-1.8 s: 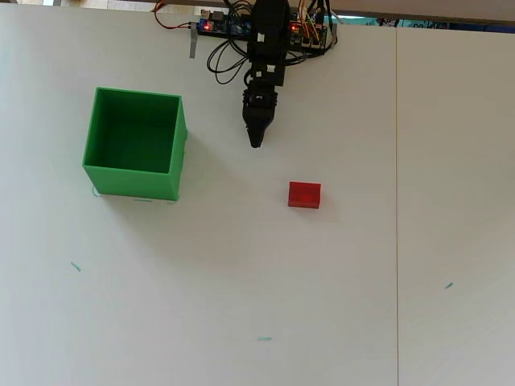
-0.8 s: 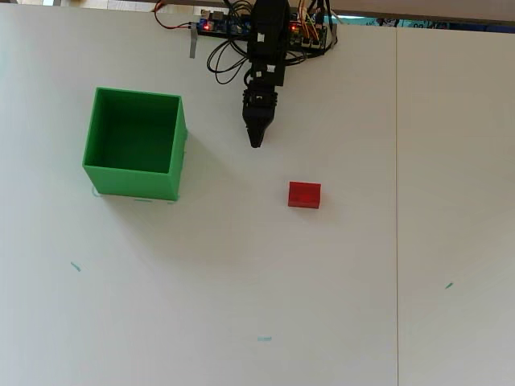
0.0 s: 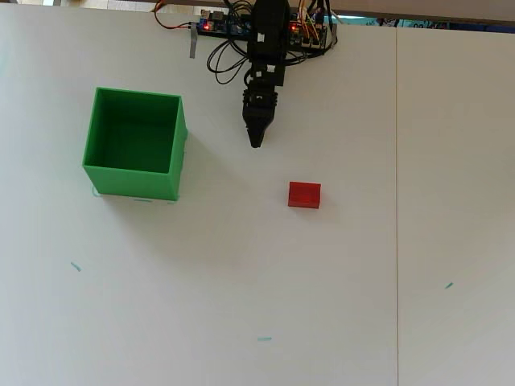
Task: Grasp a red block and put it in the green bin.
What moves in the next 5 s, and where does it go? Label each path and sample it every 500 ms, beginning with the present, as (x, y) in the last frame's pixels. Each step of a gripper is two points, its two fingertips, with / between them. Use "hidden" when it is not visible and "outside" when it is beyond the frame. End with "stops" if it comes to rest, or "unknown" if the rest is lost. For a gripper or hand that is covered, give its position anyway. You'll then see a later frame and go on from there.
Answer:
red block: (304, 195) (304, 195) (304, 195) (304, 195) (304, 195) (304, 195) (304, 195) (304, 195) (304, 196) (304, 198) (285, 182)
black gripper: (255, 146)/(257, 145) (252, 159)/(253, 158) (249, 172)/(250, 170) (292, 179)/(292, 177) (298, 194)/(299, 190) (306, 194)/(307, 184) (315, 201)/(316, 178) (318, 207)/(320, 179) (308, 213)/(311, 184) (307, 209)/(308, 189) (287, 195)/(288, 175)

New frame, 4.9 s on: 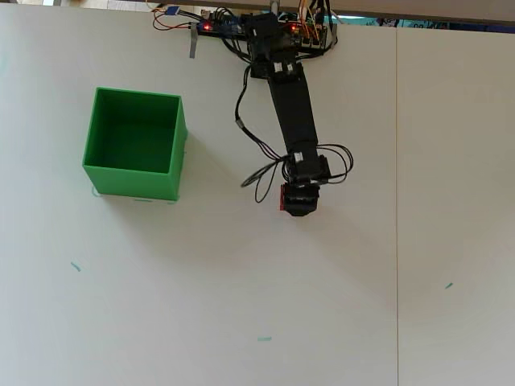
red block: (297, 198) (239, 117) (178, 107) (131, 114) (113, 121) hidden hidden hidden hidden hidden hidden
black gripper: (299, 211)/(300, 191) (239, 130)/(242, 114) (177, 119)/(183, 105) (128, 125)/(137, 113) (112, 128)/(123, 118) (120, 120)/(136, 113) (177, 101)/(189, 95) (237, 97)/(250, 95) (253, 117)/(267, 115) (253, 142)/(264, 136) (255, 151)/(263, 145)

